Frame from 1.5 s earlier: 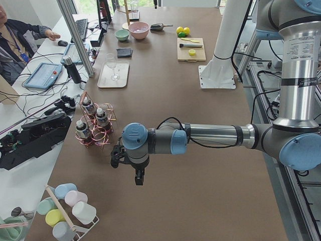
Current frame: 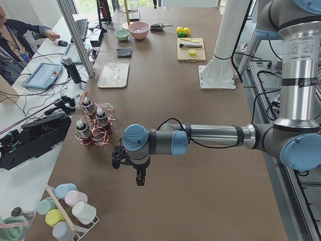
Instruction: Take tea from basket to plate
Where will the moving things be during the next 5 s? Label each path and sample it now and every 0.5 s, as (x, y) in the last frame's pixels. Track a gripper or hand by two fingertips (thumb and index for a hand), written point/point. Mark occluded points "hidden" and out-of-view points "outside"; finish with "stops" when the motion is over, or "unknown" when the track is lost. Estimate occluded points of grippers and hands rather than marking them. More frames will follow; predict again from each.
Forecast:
human hand on the right: (54, 40)/(60, 37) (54, 40)/(60, 37) (54, 41)/(60, 38) (54, 41)/(60, 38) (54, 41)/(59, 38) (53, 42)/(59, 40) (52, 42)/(58, 41) (52, 43)/(57, 42) (50, 42)/(55, 42) (45, 41)/(48, 42) (38, 44)/(39, 45)
robot's left gripper: (143, 181)/(145, 162) (143, 182)/(145, 163) (144, 182)/(145, 163) (144, 182)/(145, 163) (143, 181)/(145, 162) (142, 180)/(144, 161) (142, 179)/(144, 161) (138, 177)/(141, 159) (126, 167)/(132, 149) (104, 139)/(115, 125) (89, 118)/(106, 110)

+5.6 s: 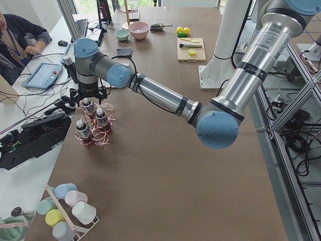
copper wire basket: (96, 124) (96, 124) (96, 124) (96, 124) (96, 123) (96, 121) (97, 120) (102, 114) (112, 104) (122, 94) (133, 85)
tea bottle with white cap: (90, 109) (90, 109) (90, 109) (90, 109) (90, 109) (90, 107) (90, 106) (95, 100) (104, 91) (113, 82) (125, 74)
tea bottle with white cap: (103, 120) (103, 120) (103, 120) (103, 120) (104, 120) (104, 118) (104, 116) (110, 110) (120, 100) (130, 91) (140, 83)
tea bottle with white cap: (84, 133) (84, 133) (84, 133) (84, 133) (85, 132) (85, 131) (86, 130) (92, 123) (103, 113) (114, 103) (125, 94)
human hand on the right: (27, 50)/(26, 52) (16, 48)/(14, 51) (5, 46)/(2, 50) outside outside outside outside outside outside outside outside
robot's left gripper: (79, 105)/(99, 103) (72, 96)/(91, 96) (72, 95)/(90, 95) (73, 97)/(90, 97) (77, 100)/(92, 100) (80, 100)/(87, 101) (80, 99)/(85, 99) (84, 92)/(89, 93) (96, 81)/(101, 81) (110, 65)/(115, 66) (127, 55)/(131, 56)
robot's right gripper: (155, 4)/outside (158, 2)/outside (157, 1)/outside (159, 1)/outside (159, 1)/outside (158, 1)/outside (159, 2)/outside (158, 2)/outside (154, 2)/outside (148, 6)/(151, 3) (143, 12)/(146, 10)

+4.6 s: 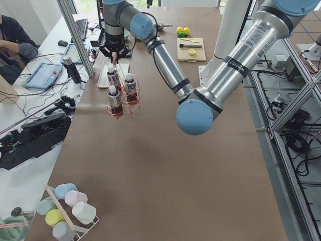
copper wire basket: (123, 92) (135, 84) (147, 76) (161, 69) (163, 69) (165, 69) (162, 68) (163, 69) (165, 69) stops
tea bottle with white cap: (114, 80) (127, 73) (141, 66) (154, 60) (156, 60) (158, 61) (156, 60) (157, 61) (158, 62) stops
tea bottle with white cap: (131, 89) (141, 82) (152, 74) (166, 66) (168, 66) (170, 66) (167, 67) (168, 67) (170, 68) stops
tea bottle with white cap: (115, 101) (127, 93) (138, 84) (153, 77) (156, 77) (158, 76) (156, 76) (157, 77) (159, 78) stops
human hand on the right: outside outside outside (1, 47)/(0, 51) (3, 62)/(4, 67) (5, 75)/(7, 80) stops
robot's left gripper: (112, 63)/(117, 64) (129, 55)/(133, 55) (144, 48)/(148, 49) (154, 45)/(157, 45) (158, 43)/(161, 44) (159, 45)/(163, 46) (160, 46)/(163, 47) stops
robot's right gripper: (148, 6)/(150, 4) (142, 13)/(145, 11) (137, 20)/(143, 19) (141, 29)/(148, 28) (146, 35)/(154, 33) (149, 38)/(156, 36) (145, 43)/(153, 40) (147, 49)/(155, 45) (152, 52)/(160, 48) (153, 53)/(161, 48) (154, 54)/(161, 50)

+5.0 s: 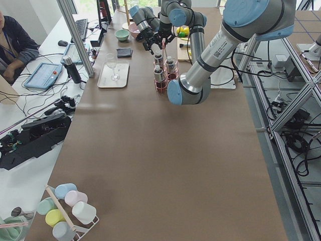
copper wire basket: (166, 70) (166, 70) (166, 70) (165, 70) (165, 70) (163, 69) (161, 67) (159, 66) (154, 67) (148, 71) (142, 75)
tea bottle with white cap: (159, 63) (159, 63) (158, 61) (156, 57) (155, 53) (149, 45) (142, 43) (133, 46) (128, 47) (127, 45) (126, 44)
tea bottle with white cap: (171, 69) (171, 69) (171, 69) (170, 68) (169, 67) (168, 68) (166, 67) (164, 65) (160, 66) (153, 70) (147, 74)
tea bottle with white cap: (160, 78) (160, 78) (160, 78) (161, 78) (161, 78) (157, 77) (154, 76) (152, 75) (148, 76) (140, 80) (133, 84)
robot's left gripper: (161, 48)/(164, 48) (161, 48)/(164, 48) (161, 48)/(164, 48) (161, 47)/(164, 48) (161, 47)/(164, 48) (160, 47)/(164, 47) (160, 46)/(163, 46) (157, 44)/(160, 45) (150, 42)/(153, 43) (141, 44)/(144, 44) (128, 52)/(132, 53)
robot's right gripper: (154, 54)/(161, 50) (157, 55)/(161, 52) (157, 54)/(160, 52) (154, 50)/(157, 48) (152, 43)/(156, 42) (148, 31)/(152, 30) (140, 25)/(144, 25) (135, 32)/(138, 32) (133, 35)/(135, 35) (129, 32)/(132, 32) (126, 29)/(129, 29)

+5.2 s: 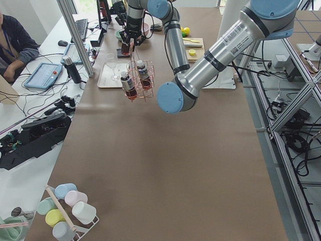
copper wire basket: (139, 77) (126, 97) (117, 110) (110, 119) (102, 127) (100, 131) (99, 134) (99, 137) (100, 139) stops
tea bottle with white cap: (125, 43) (125, 44) (123, 44) (120, 43) (116, 42) (114, 43) (113, 44) (111, 45) stops
tea bottle with white cap: (144, 75) (131, 95) (122, 108) (115, 116) (107, 125) (105, 129) (103, 132) (104, 135) (105, 138) (106, 139) (108, 139)
tea bottle with white cap: (129, 86) (115, 108) (105, 122) (96, 130) (88, 139) (84, 143) (82, 146) (82, 149) (84, 151) (85, 153) (86, 153)
robot's left gripper: (122, 58)/(126, 59) (111, 73)/(115, 74) (99, 87)/(103, 87) (88, 100)/(93, 100) (83, 107)/(87, 108) (81, 112)/(85, 113) (80, 114)/(85, 114) (81, 116)/(86, 116) (83, 120)/(88, 121) (84, 122)/(89, 123) (79, 120)/(93, 122)
robot's right gripper: (125, 28)/(129, 28) (124, 27)/(127, 26) (124, 29)/(127, 28) (124, 31)/(126, 31) (122, 31)/(123, 30) (120, 33)/(121, 32) (120, 33)/(120, 32) stops

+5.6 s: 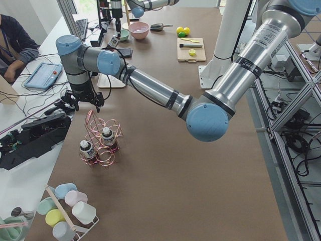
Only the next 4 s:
tea bottle with white cap: (111, 46) (115, 47) (120, 48) (121, 50) (121, 52) (121, 54) (121, 55) stops
robot's left gripper: (80, 111)/(98, 113) (88, 110)/(108, 109) (104, 125)/(122, 116) (122, 142)/(133, 126) (129, 156)/(133, 139) (131, 172)/(135, 155) (132, 176)/(134, 158) (133, 180)/(135, 162) (134, 182)/(136, 163)
robot's right gripper: (119, 36)/(119, 35) (121, 37)/(123, 36) (123, 37)/(126, 36) (122, 39)/(125, 38) (121, 41)/(123, 40) (122, 43)/(124, 42) (122, 44)/(125, 43) (119, 43)/(125, 41) (118, 42)/(124, 39)

